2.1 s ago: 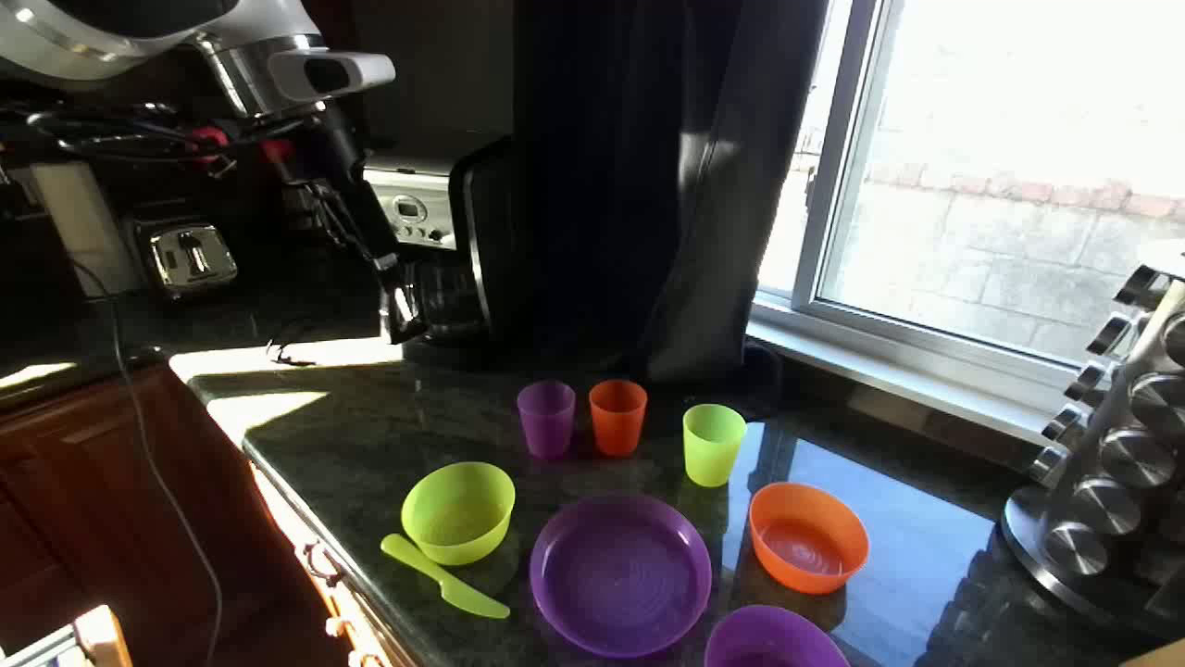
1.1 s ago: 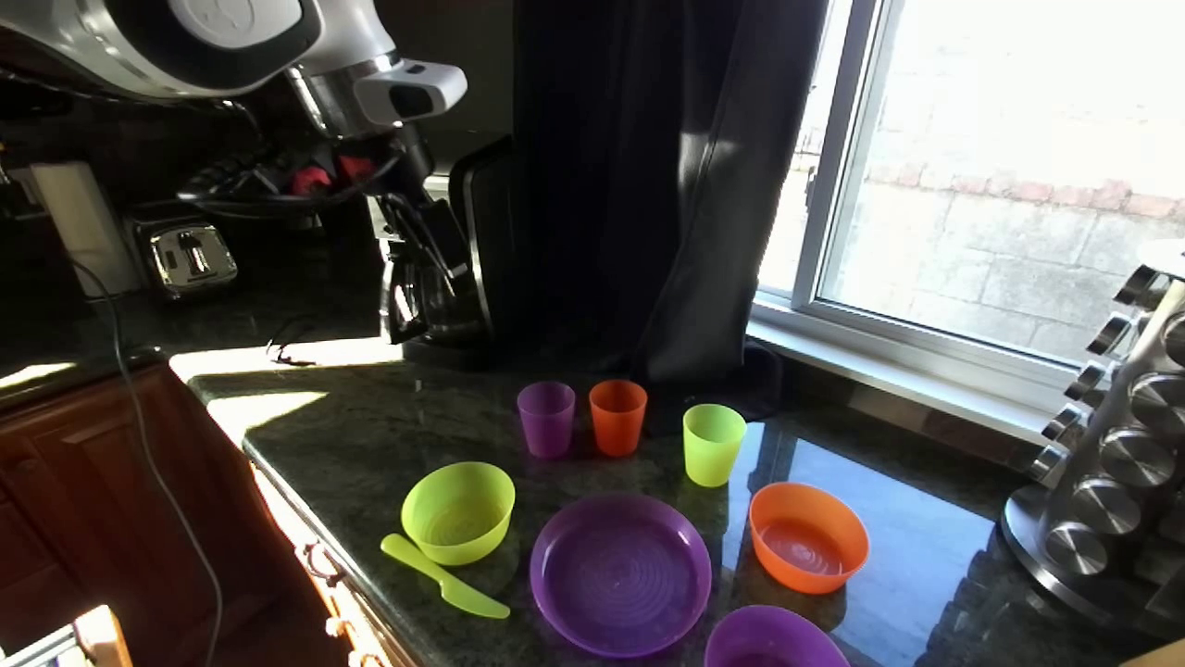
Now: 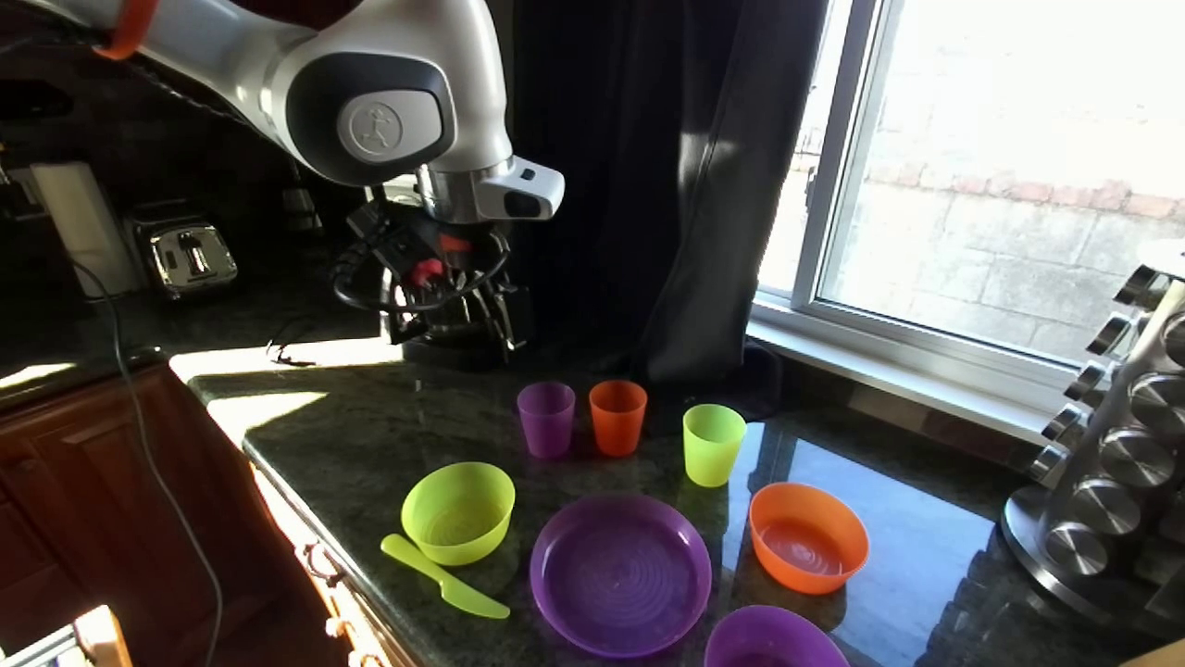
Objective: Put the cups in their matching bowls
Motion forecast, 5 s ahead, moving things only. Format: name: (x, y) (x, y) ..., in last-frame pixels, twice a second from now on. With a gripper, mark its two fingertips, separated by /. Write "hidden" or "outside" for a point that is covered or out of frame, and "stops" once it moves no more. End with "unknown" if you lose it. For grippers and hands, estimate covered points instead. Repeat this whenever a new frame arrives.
purple cup: (546, 419) (546, 419) (546, 419) (546, 419) (544, 420) (543, 420) (539, 416) (536, 401) (545, 403) (557, 408) (605, 432)
gripper: (516, 358)/(480, 322) (547, 390)/(518, 349) (559, 417)/(534, 373) (561, 436)/(538, 390) (562, 447)/(540, 404) (557, 444)/(548, 426) (551, 428)/(549, 426) (550, 413)/(549, 411) (562, 406)/(560, 404) (581, 439)/(580, 435) (618, 464)/(617, 460)

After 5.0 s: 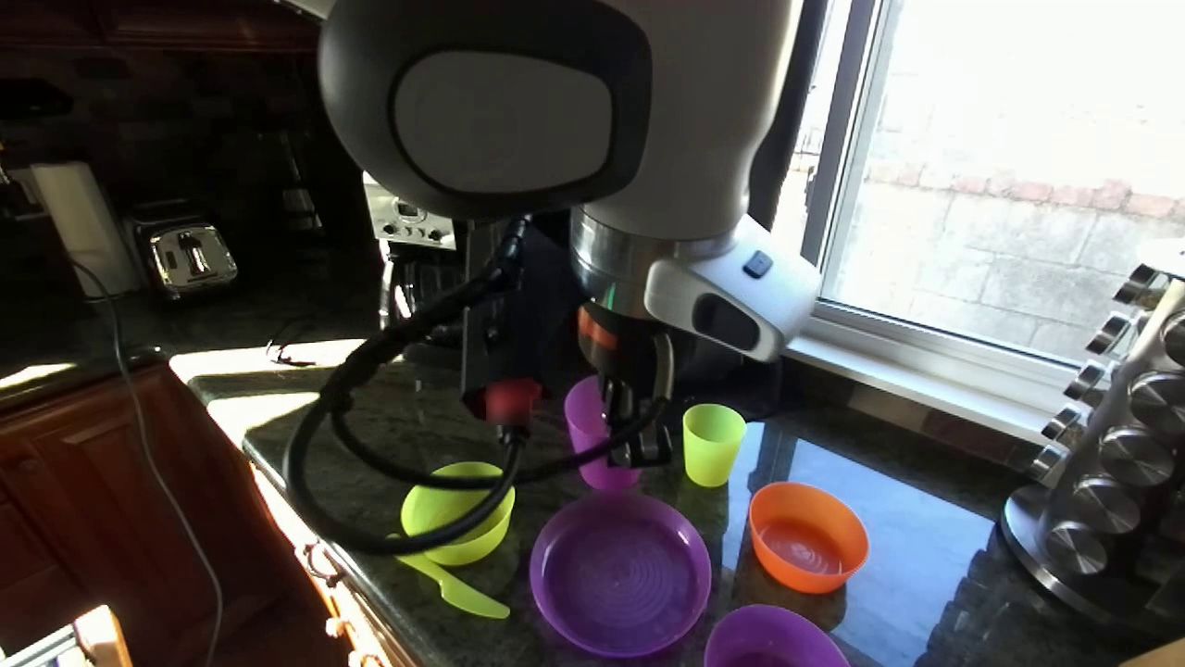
purple cup: (605, 432) (695, 528) (759, 574) (788, 615) (804, 646) stops
gripper: (618, 464)/(617, 460) (700, 569)/(700, 564) (763, 618)/(763, 612) (797, 665)/(796, 661) outside outside outside/(826, 584) (835, 562)/(797, 449) (750, 455)/(713, 384) (746, 471)/(708, 408) (754, 474)/(718, 414)

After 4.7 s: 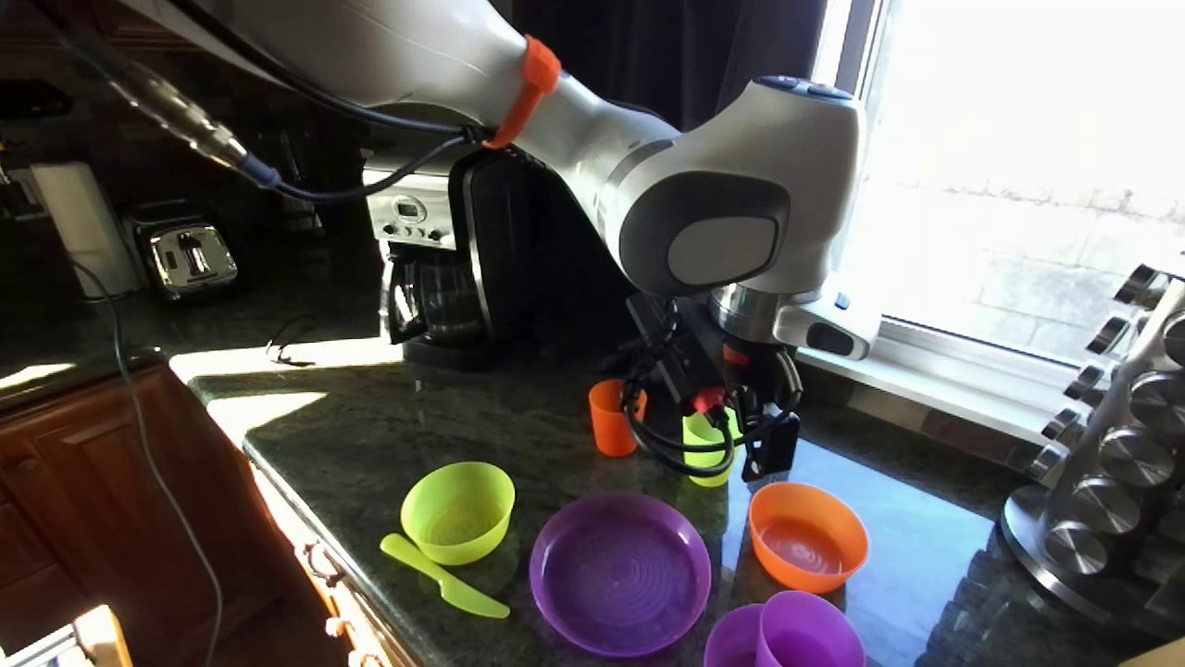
green cup: (713, 445) (713, 445) (713, 445) (715, 438) (697, 420) (622, 396) (515, 409) (458, 446) (454, 464) (470, 469) (491, 472)
gripper: (752, 478)/(715, 416) (755, 467)/(719, 410) (743, 467)/(721, 432) (735, 452)/(733, 448) (734, 430)/(733, 428) (653, 404)/(650, 402) (545, 417)/(543, 415) (479, 456)/(478, 454) (471, 475)/(469, 473) (490, 485)/(489, 483) (514, 477)/(512, 475)

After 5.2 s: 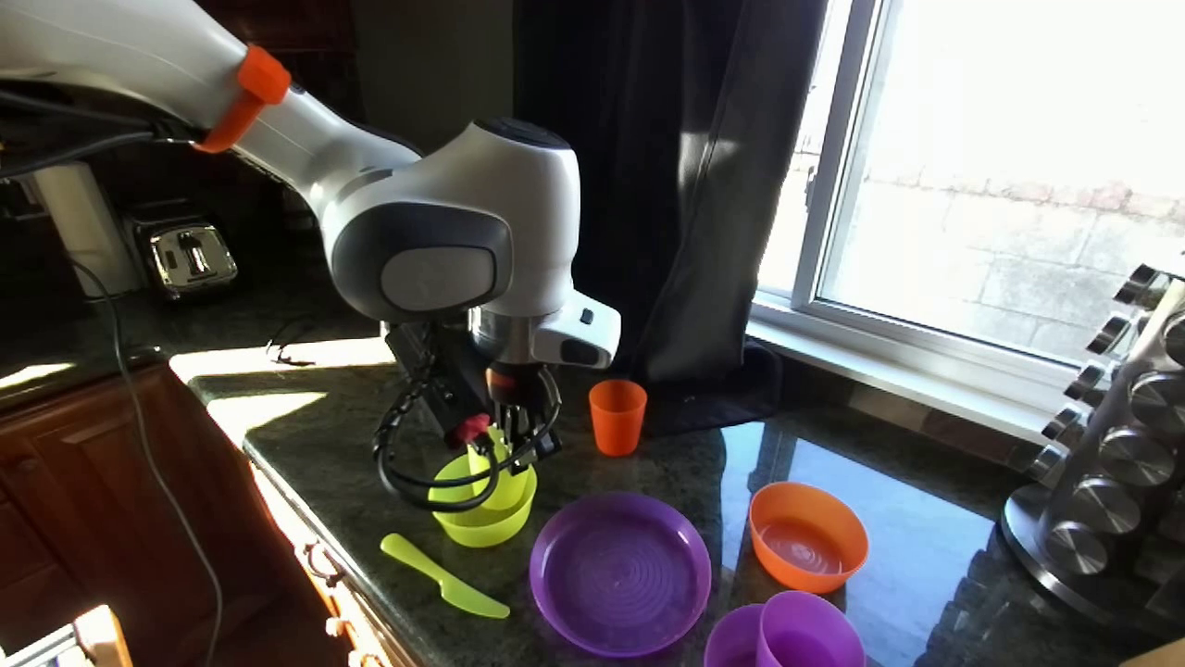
orange cup: (617, 417) (617, 417) (617, 417) (617, 417) (617, 417) (617, 417) (617, 417) (618, 418) (628, 417) (668, 415) (740, 415)
gripper: (518, 470)/(517, 468) (519, 475)/(517, 473) (511, 487)/(488, 456) (552, 429)/(509, 377) (605, 403)/(562, 356) (642, 410)/(603, 368) (661, 427)/(625, 387) (651, 438)/(631, 416) (639, 428)/(637, 426) (681, 408)/(679, 406) (768, 412)/(767, 409)

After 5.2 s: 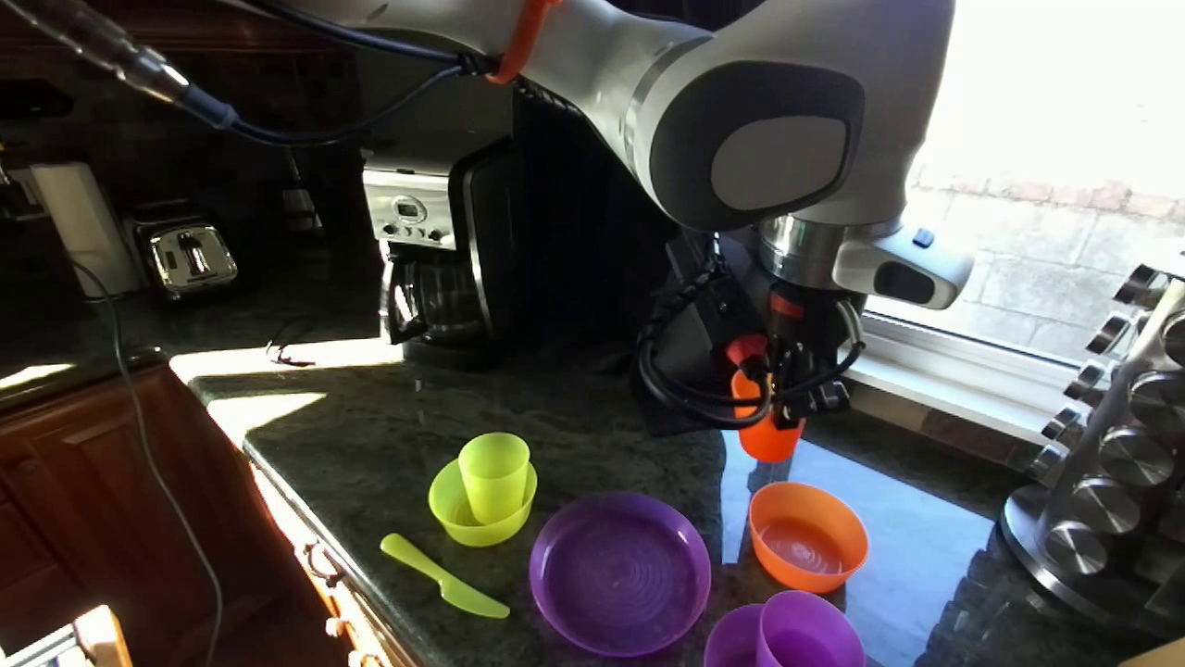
orange cup: (768, 415) (790, 447) (808, 473) (811, 496) (814, 513) stops
gripper: (786, 428)/(784, 425) (807, 467)/(806, 464) (826, 492)/(825, 489) (827, 514)/(826, 511) (823, 529)/(821, 521) (845, 538)/(829, 486) (863, 509)/(832, 435) (852, 473)/(798, 398) (803, 455)/(733, 378) (750, 451)/(673, 377) (692, 441)/(615, 373)

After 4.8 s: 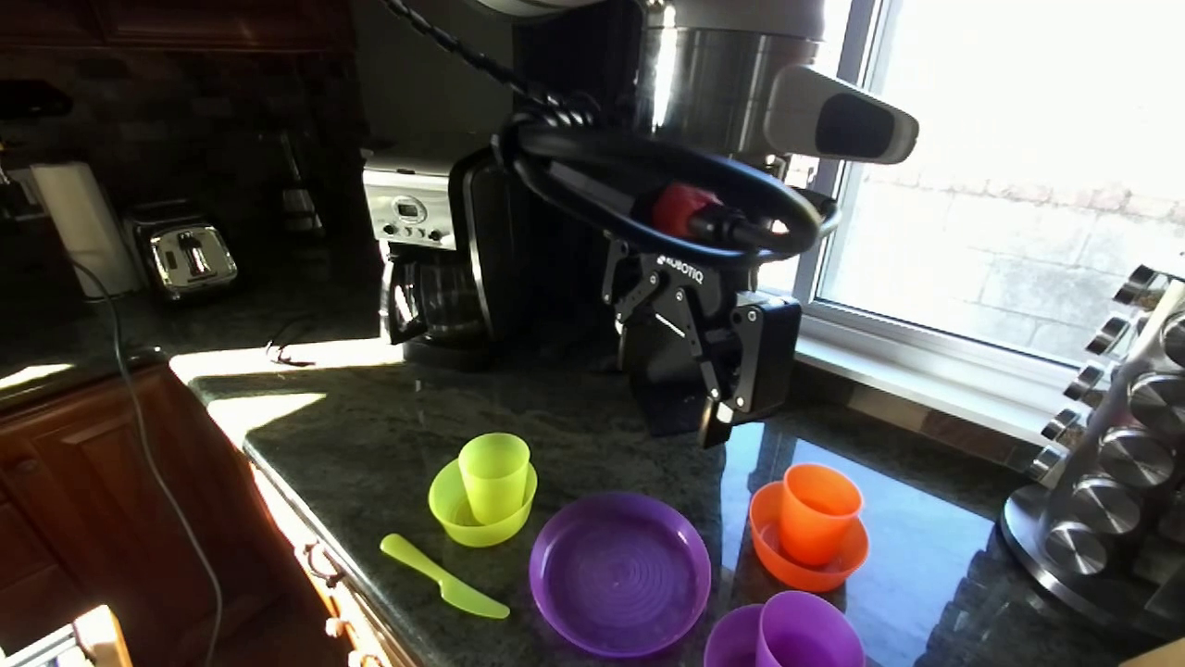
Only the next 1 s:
gripper: (714, 444)/(636, 375) (667, 440)/(589, 373) (657, 440)/(578, 374)

